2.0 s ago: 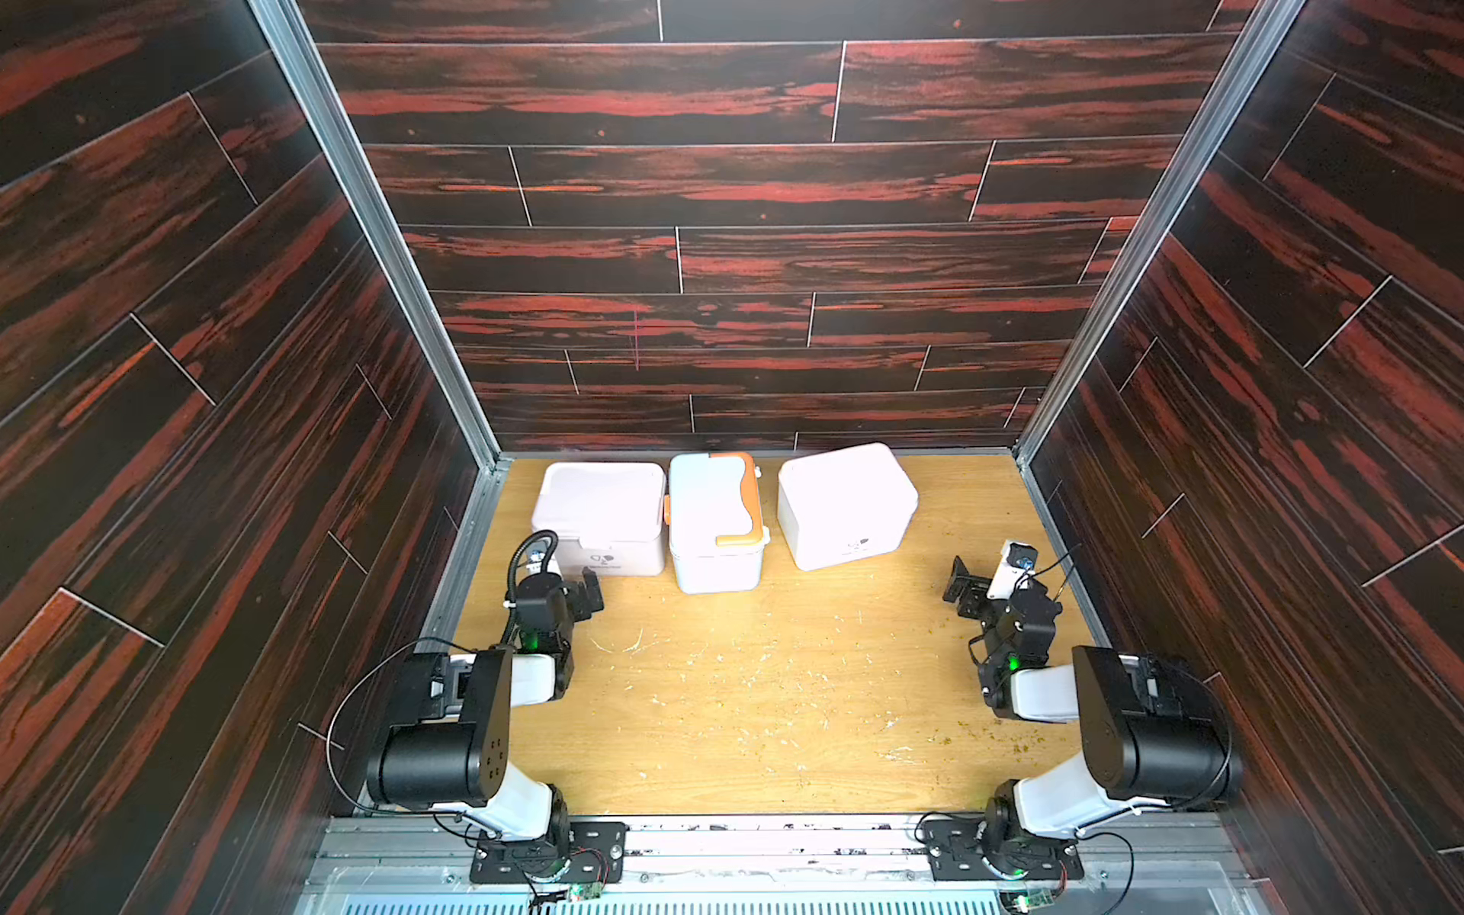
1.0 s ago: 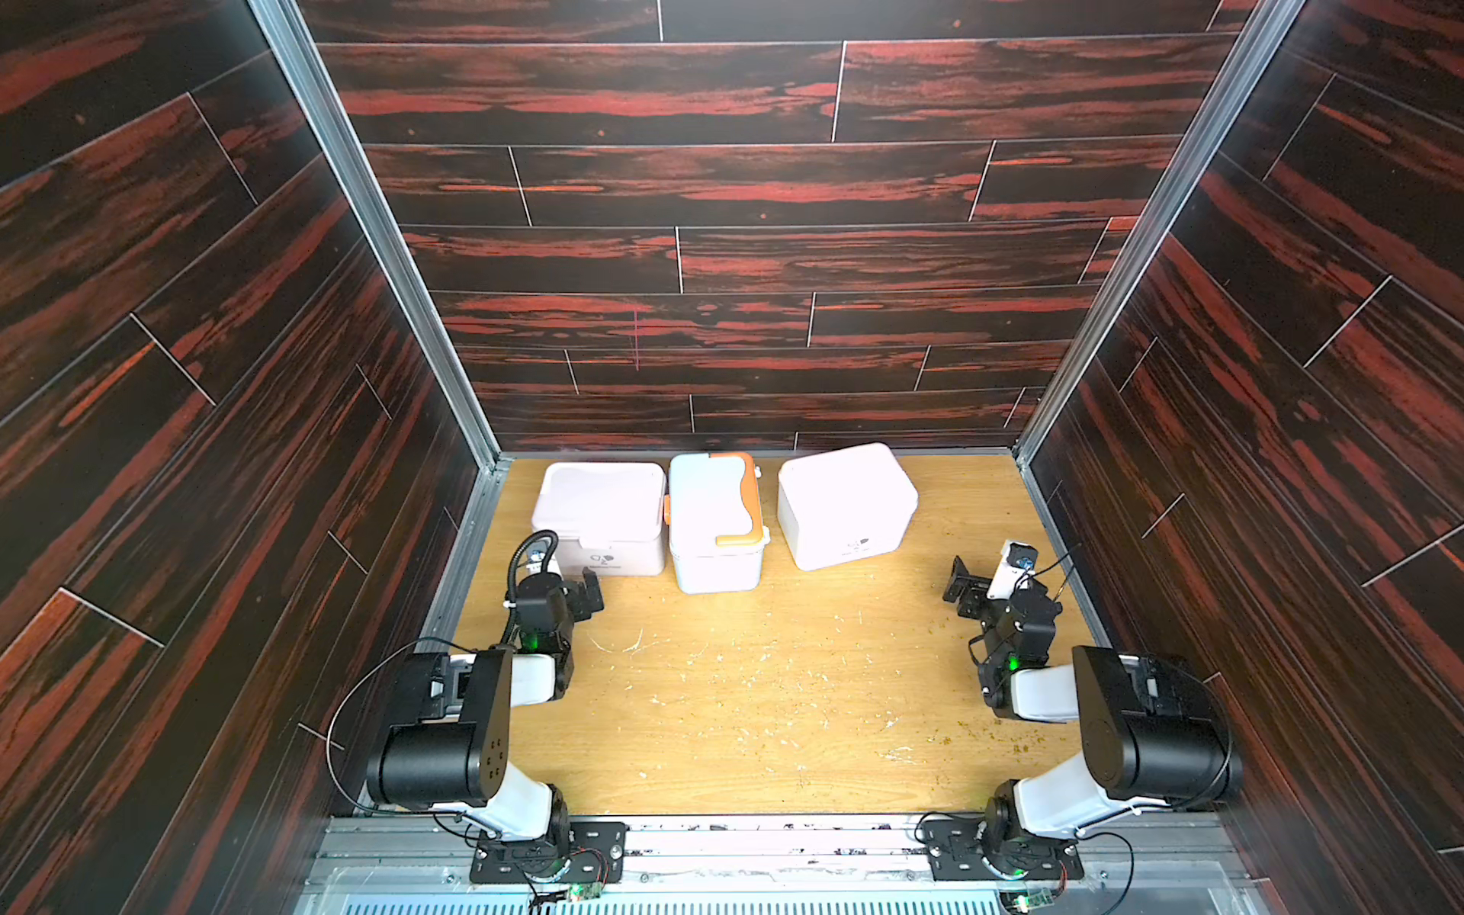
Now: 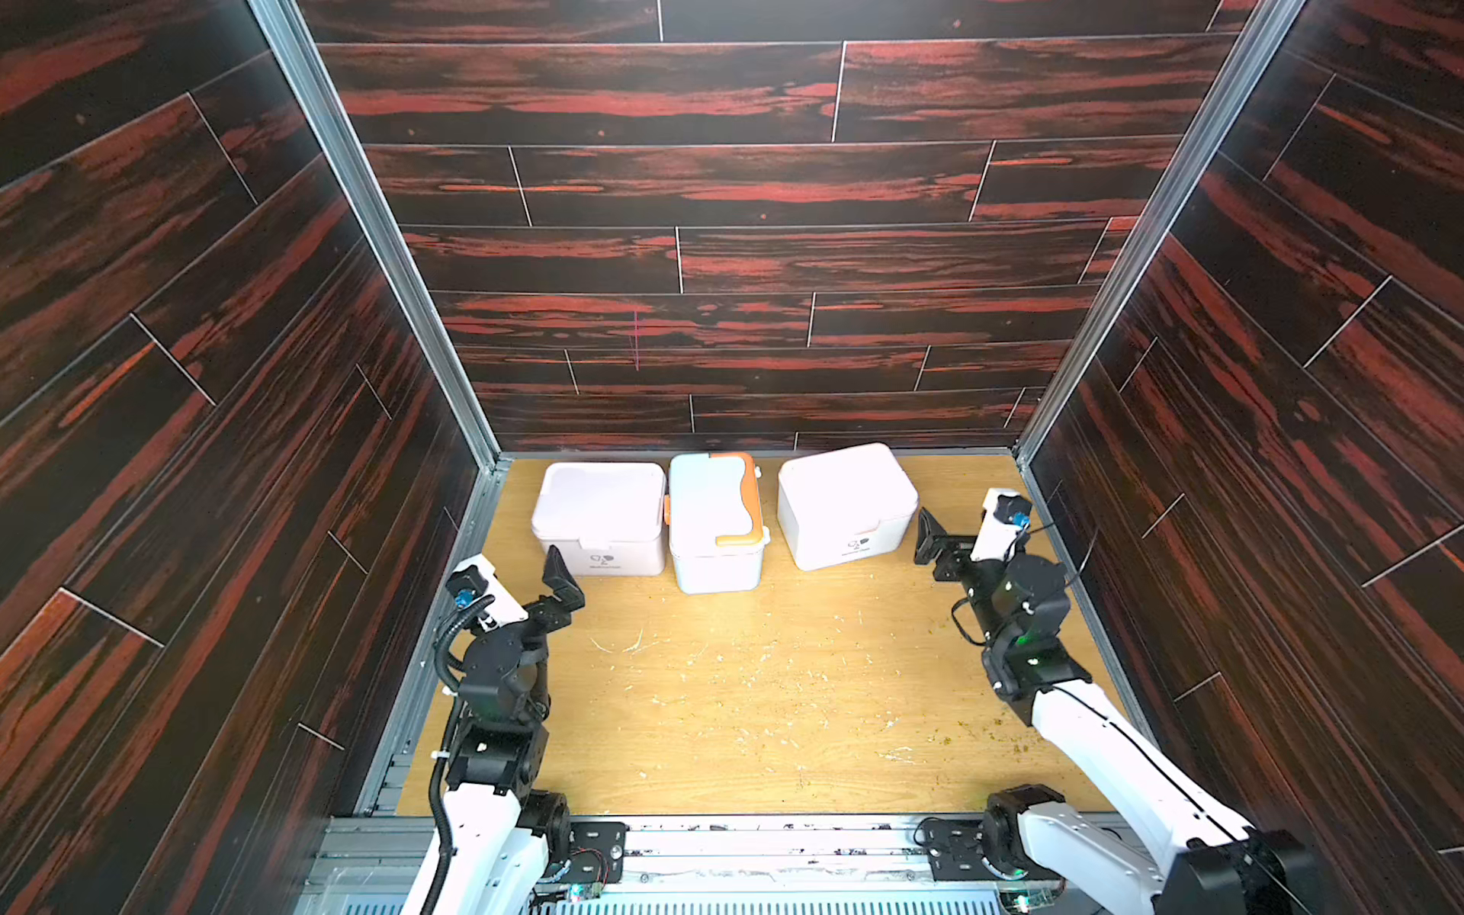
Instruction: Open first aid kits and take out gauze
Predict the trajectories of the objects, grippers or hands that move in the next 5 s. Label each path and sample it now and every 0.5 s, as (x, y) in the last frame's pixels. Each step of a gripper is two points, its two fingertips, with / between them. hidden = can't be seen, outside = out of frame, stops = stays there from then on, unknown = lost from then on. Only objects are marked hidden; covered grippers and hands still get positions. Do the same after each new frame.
white first aid box: (846, 506) (846, 506) (846, 506) (846, 506) (846, 510) (839, 558) (839, 570) (835, 586) (822, 634) (789, 663) (789, 663)
robot's left gripper: (495, 574)/(556, 549) (540, 587)/(593, 568) (557, 583)/(607, 562) (557, 595)/(606, 574) (564, 592)/(613, 574) (566, 591)/(615, 574) (568, 588)/(616, 573) (568, 590)/(616, 574) (585, 589)/(623, 568) (625, 616)/(643, 590) (648, 651)/(663, 622)
robot's right gripper: (922, 510)/(982, 512) (887, 481)/(935, 487) (853, 419)/(899, 424) (832, 400)/(874, 400) (837, 444)/(875, 441) (856, 516)/(898, 515) (828, 472)/(873, 470) (810, 532)/(846, 529) (822, 598)/(862, 602) (818, 626)/(860, 628) (832, 612)/(876, 608)

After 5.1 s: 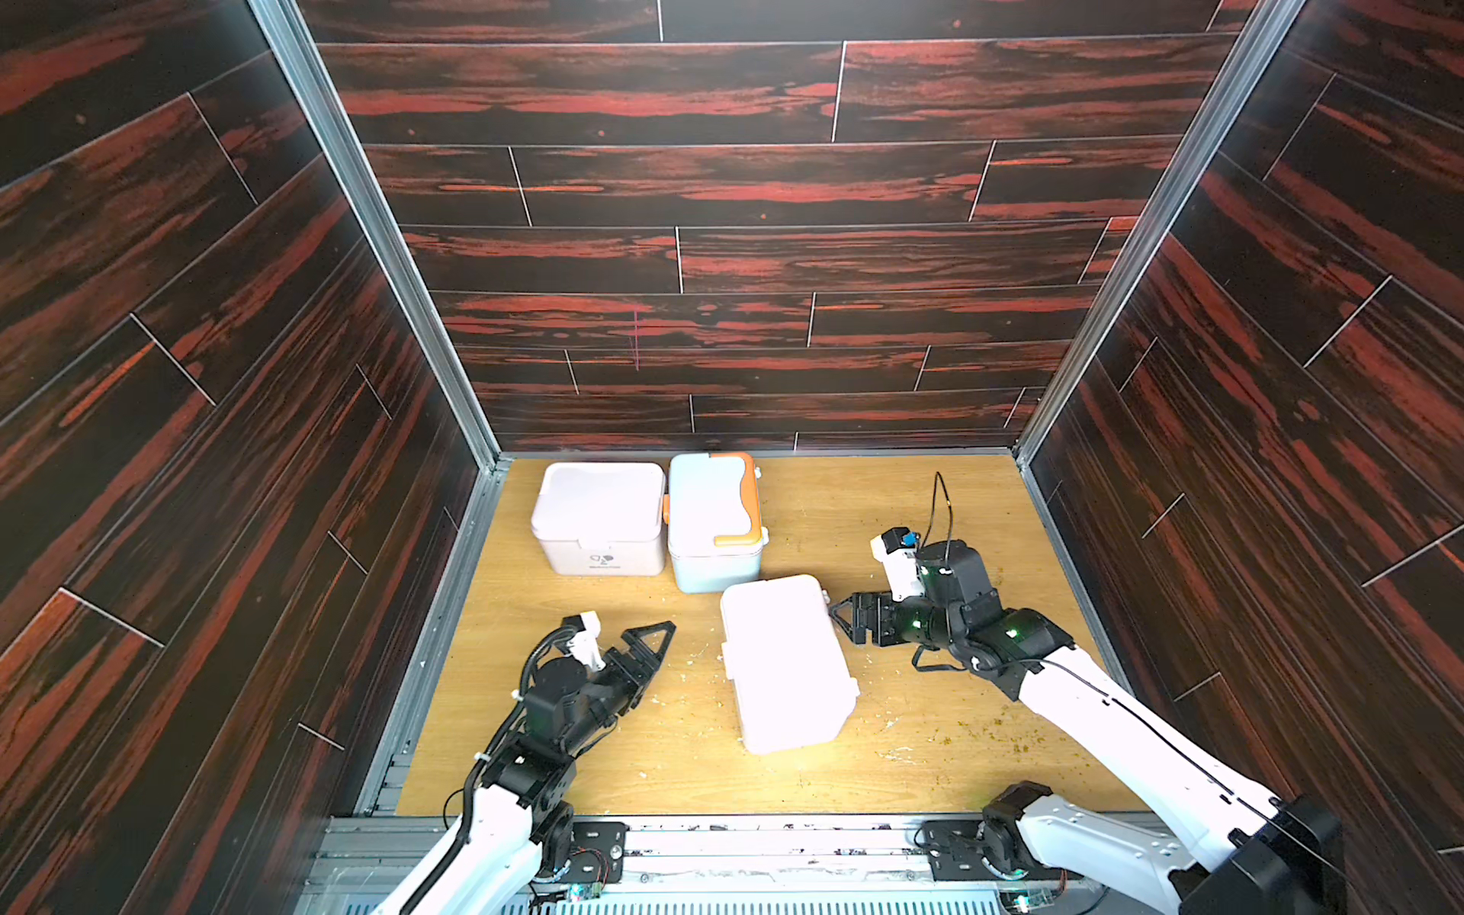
robot's left gripper: (656, 657)/(673, 627) (723, 649)/(744, 627) (736, 656)/(755, 637) (725, 667)/(742, 646) (702, 660)/(713, 642) (722, 680)/(739, 657) (722, 681)/(735, 659) (709, 678)/(717, 658) (666, 693)/(686, 665) (685, 676)/(722, 653) (685, 687)/(714, 669)
robot's right gripper: (830, 611)/(872, 607) (811, 620)/(849, 606) (802, 642)/(840, 626) (787, 635)/(828, 622) (783, 628)/(825, 615) (786, 650)/(830, 631) (783, 648)/(824, 632) (781, 643)/(822, 629) (797, 653)/(855, 631) (809, 658)/(865, 638) (813, 658)/(868, 640)

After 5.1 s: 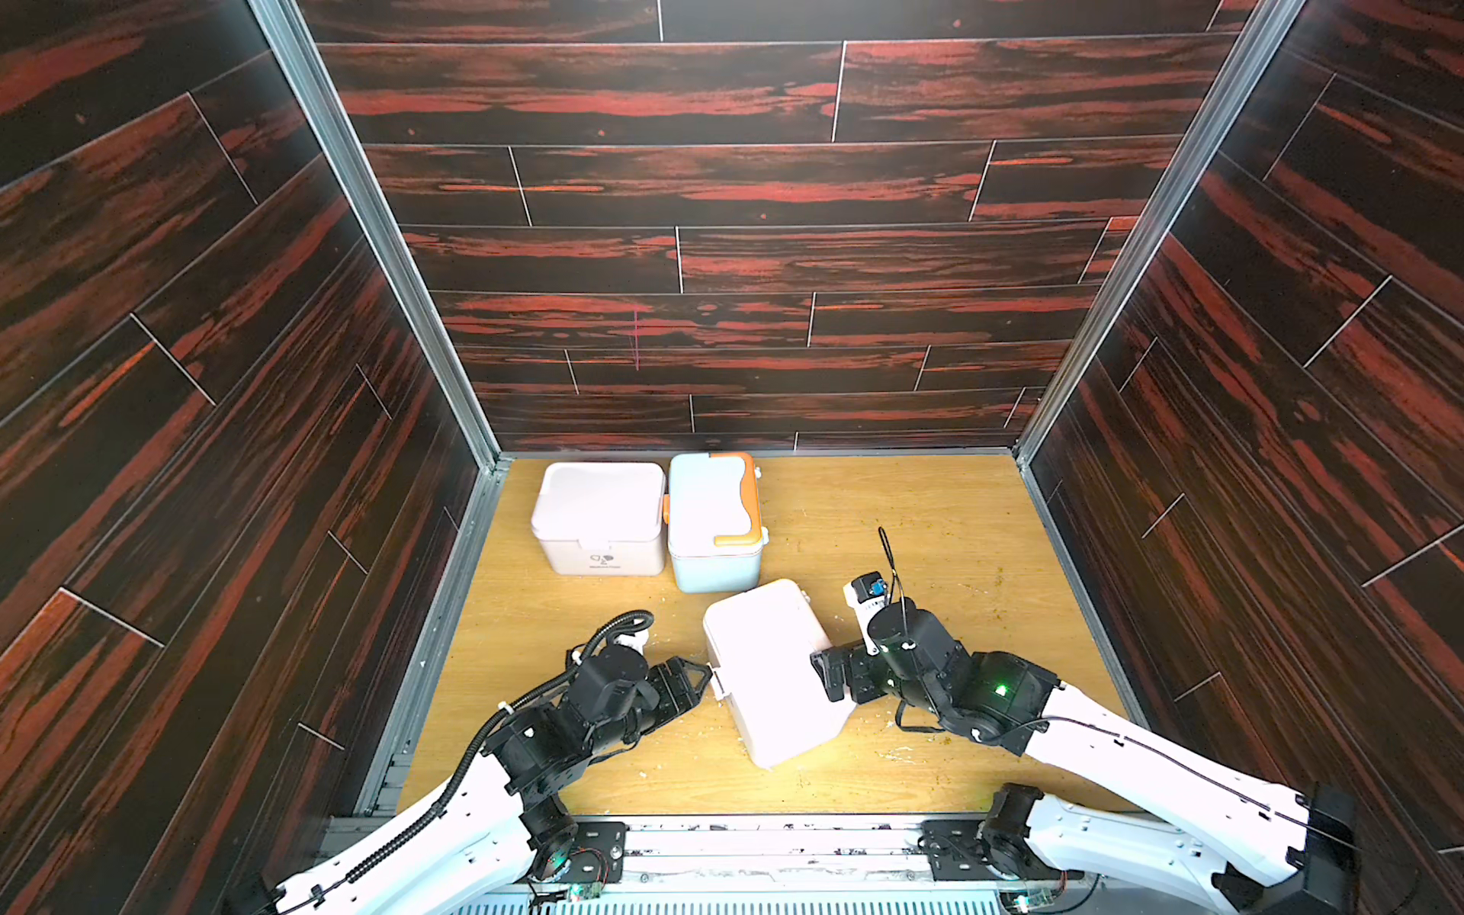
robot's left gripper: (680, 691)/(710, 673) (665, 706)/(696, 686) (703, 665)/(733, 646) (718, 665)/(747, 645) (716, 671)/(745, 650) (726, 669)/(755, 647) (733, 644)/(757, 619) (729, 645)/(754, 619) (739, 651)/(765, 625) (734, 633)/(761, 607) (791, 579)/(821, 554)
robot's right gripper: (813, 659)/(868, 641) (808, 656)/(863, 639) (826, 642)/(853, 639) (816, 656)/(838, 653) (813, 654)/(834, 650) (807, 654)/(827, 651) (800, 640)/(818, 643) (836, 625)/(864, 626) (824, 643)/(846, 645) (810, 634)/(838, 638) (871, 608)/(915, 612)

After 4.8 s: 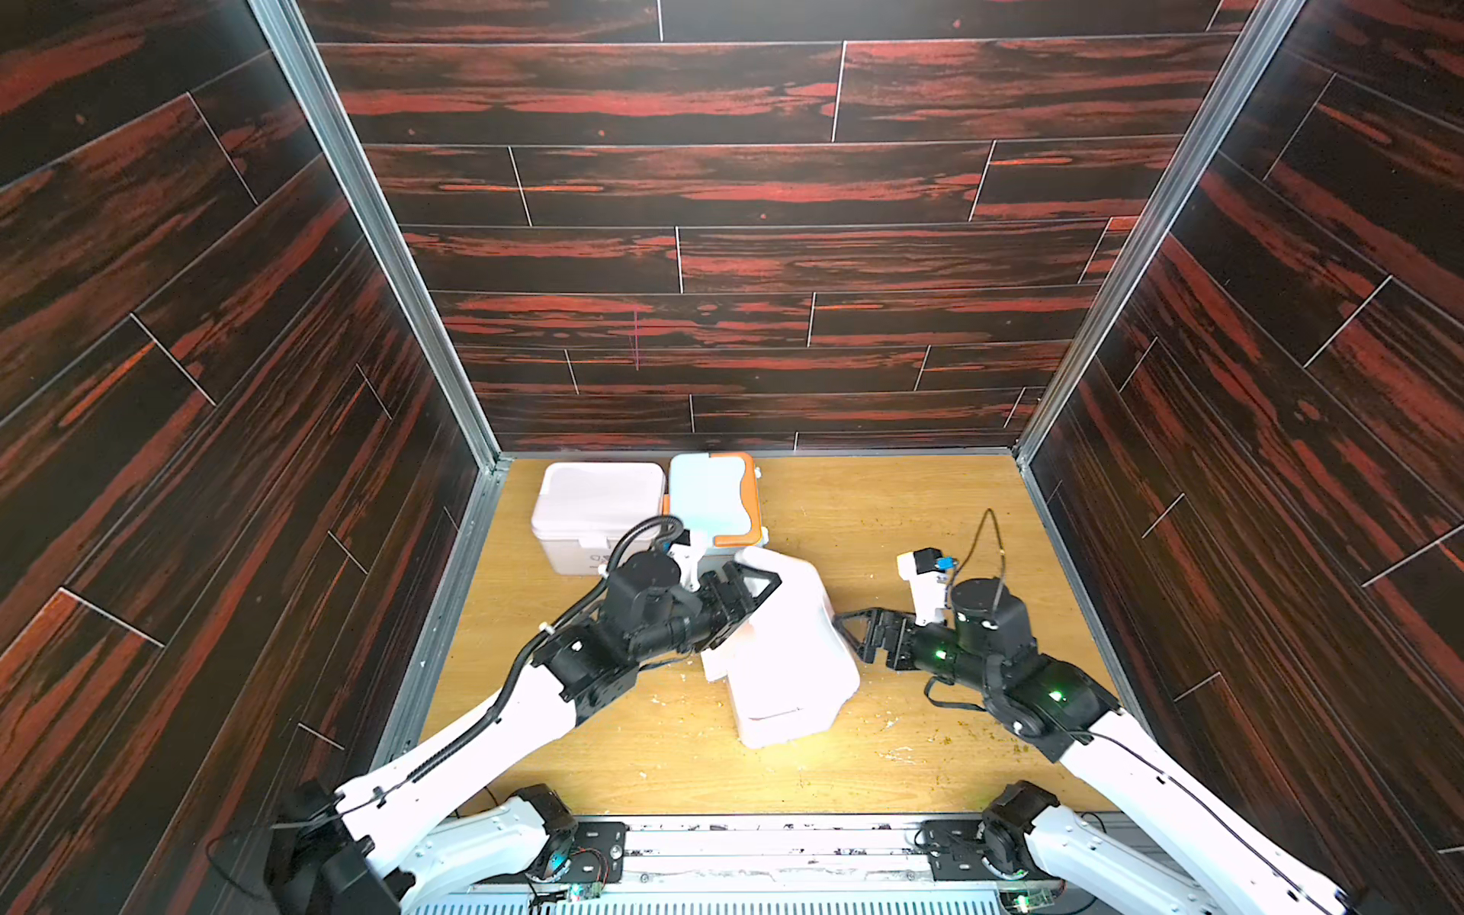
white first aid box: (785, 650) (803, 647) (811, 645) (820, 643) stops
white gauze packet: hidden (775, 629) (775, 629) (775, 629) (775, 629) (775, 629) (775, 629) (775, 628) (767, 617) (725, 581) (610, 613)
robot's left gripper: (754, 606)/(780, 580) (853, 551)/(889, 528) (844, 554)/(897, 536) (764, 580)/(818, 566) (740, 593)/(788, 576) (747, 596)/(784, 585) (758, 602)/(776, 597) (765, 606)/(770, 604) (767, 596)/(768, 596) (719, 568)/(720, 568) (582, 602)/(583, 601)
robot's right gripper: (834, 620)/(874, 623) (916, 604)/(966, 617) (924, 614)/(976, 626) (894, 596)/(949, 597) (905, 587)/(967, 595) (893, 615)/(948, 616) (838, 637)/(872, 630) (831, 638)/(863, 630) (826, 639)/(867, 629) (822, 638)/(861, 625) (814, 641)/(851, 627)

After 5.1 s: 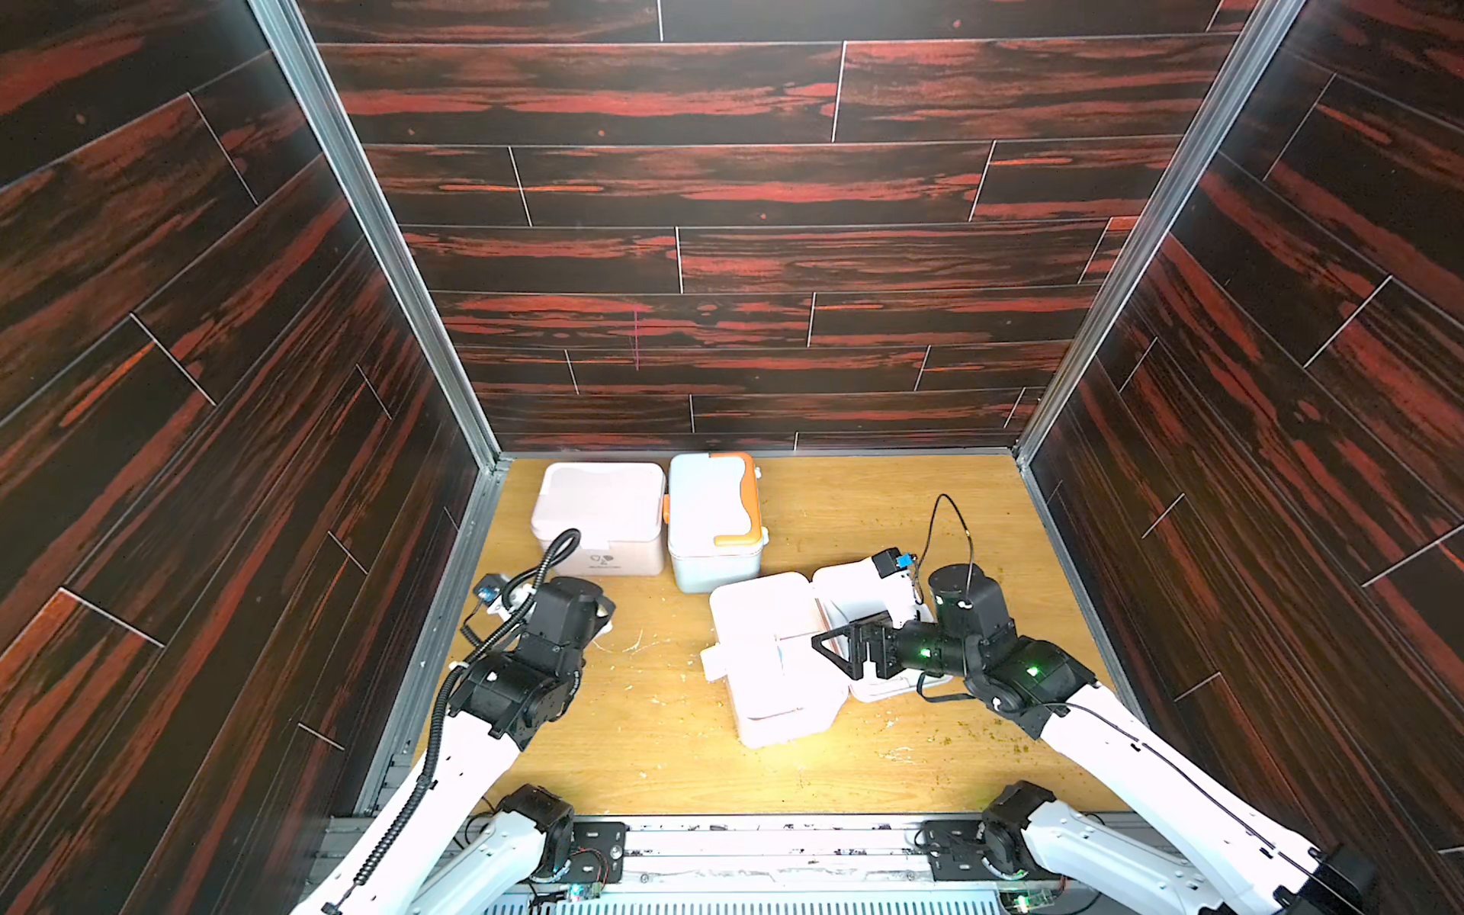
white gauze packet: (583, 622) hidden (515, 654) stops
white gauze packet: (803, 661) (803, 661) (803, 661) (803, 661) (803, 661) (803, 661) (803, 661) (803, 661) (803, 661) (794, 651) (735, 622)
robot's left gripper: (562, 613)/(562, 612) (505, 646)/(505, 646) (490, 667)/(491, 667) (489, 684)/(501, 658) (548, 640)/(588, 591) (685, 622)/(742, 599) (755, 659)/(794, 652) (776, 663)/(790, 661) (780, 666)/(784, 665) (777, 652)/(778, 652) (703, 603)/(704, 602)
robot's right gripper: (813, 642)/(849, 628) (807, 638)/(843, 624) (806, 642)/(839, 627) (804, 642)/(836, 628) (805, 641)/(836, 628) (828, 627)/(864, 618) (870, 649)/(905, 643) (858, 668)/(888, 659) (853, 671)/(884, 662) (841, 672)/(876, 661) (816, 647)/(850, 636)

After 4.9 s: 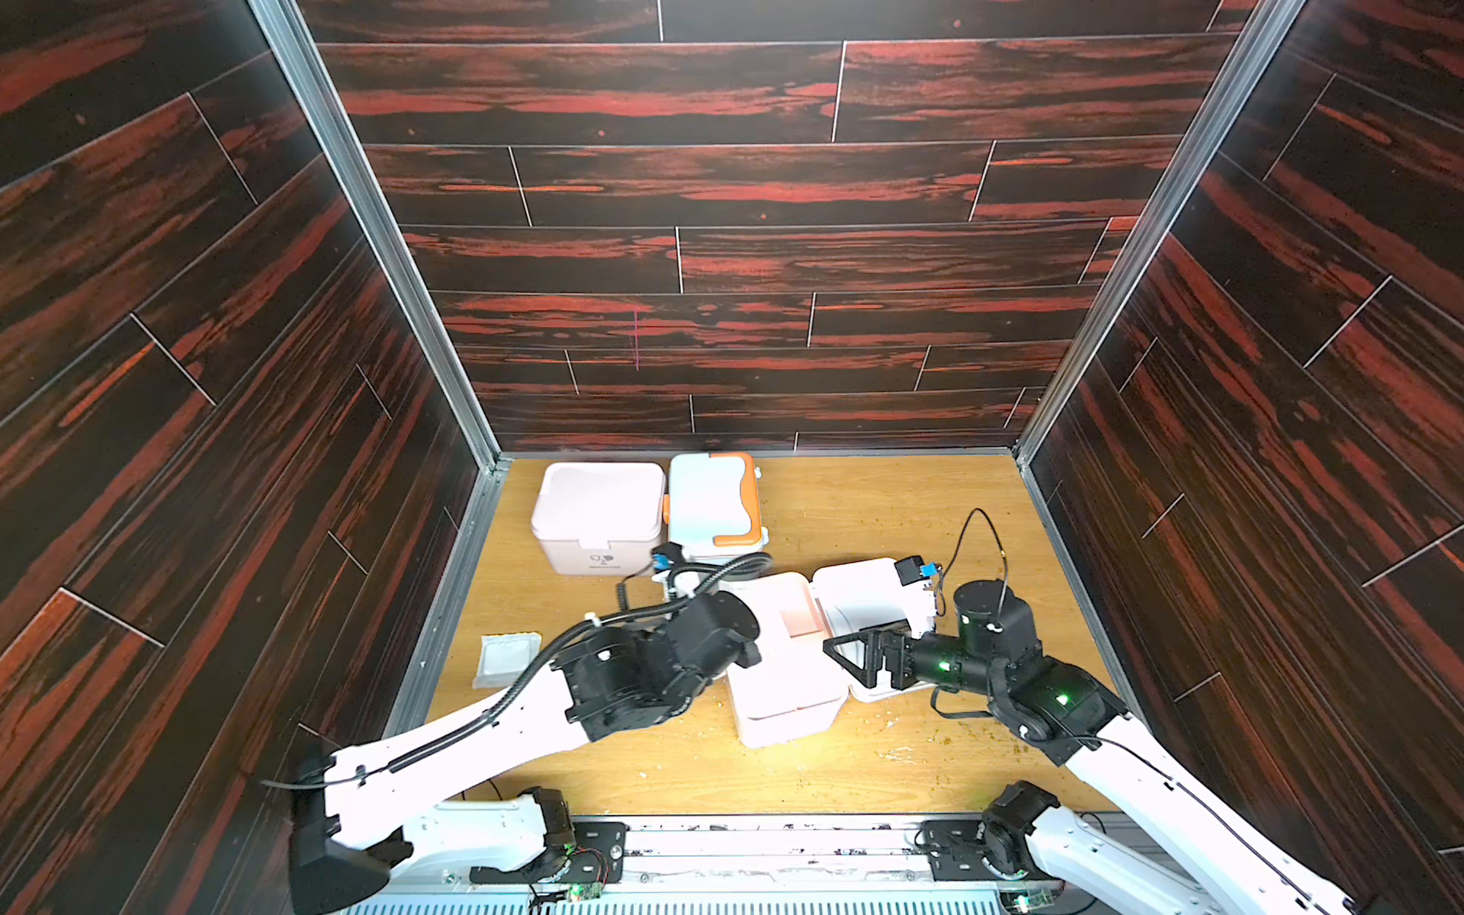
white gauze packet: (760, 627) (638, 602) (599, 638) (585, 649) stops
robot's left gripper: (726, 608)/(727, 608) (609, 601)/(610, 601) (556, 641)/(556, 641) (561, 661)/(562, 661) (555, 677)/(558, 668) (550, 679)/(573, 621) (616, 637)/(656, 600) (683, 632)/(726, 617) (686, 641)/(726, 636) stops
robot's right gripper: (824, 646)/(858, 636) (754, 670)/(791, 642) (744, 664)/(783, 632) (742, 676)/(779, 640) (743, 680)/(780, 645) (744, 686)/(777, 649) (768, 652)/(811, 622) (785, 651)/(834, 628) (770, 626)/(800, 616) (757, 615)/(777, 610) (760, 624)/(773, 621)

